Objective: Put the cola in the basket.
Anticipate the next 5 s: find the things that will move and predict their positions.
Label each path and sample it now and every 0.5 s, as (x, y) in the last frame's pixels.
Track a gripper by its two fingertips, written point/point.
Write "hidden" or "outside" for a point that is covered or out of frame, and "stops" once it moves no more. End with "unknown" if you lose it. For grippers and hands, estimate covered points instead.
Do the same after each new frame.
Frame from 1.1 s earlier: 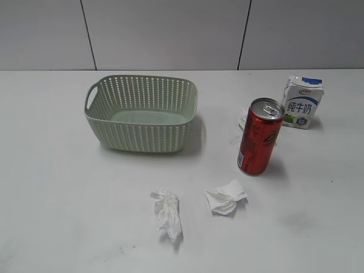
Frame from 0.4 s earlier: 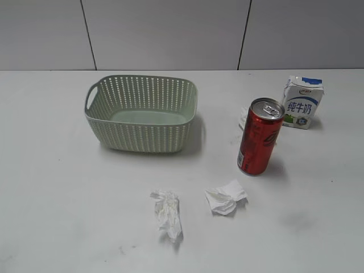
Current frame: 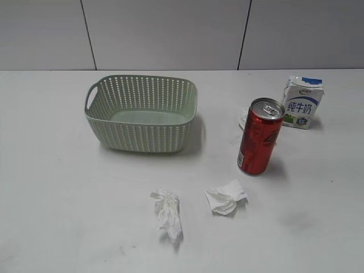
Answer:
red cola can: (260, 136) (260, 136) (260, 136) (260, 136) (260, 136) (260, 136) (260, 136) (260, 136) (262, 134) (264, 124) (260, 103)
robot's right gripper: outside outside outside outside outside (327, 163)/(358, 148) (272, 136)/(300, 121) (253, 130)/(281, 118) (248, 131)/(273, 120) (253, 133)/(274, 124) (248, 95)/(268, 84)

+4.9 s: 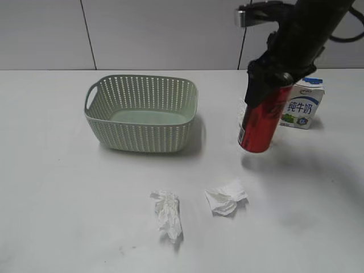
red cola can: (266, 113) (228, 52) (169, 63) (162, 98) (158, 100) (155, 102) stops
robot's right gripper: (252, 103)/(272, 94) (211, 43)/(232, 29) (152, 56)/(172, 43) (148, 95)/(165, 81) (146, 98)/(162, 84) (143, 98)/(162, 83) (150, 47)/(180, 37) (276, 22)/(309, 20) (358, 55)/outside outside outside

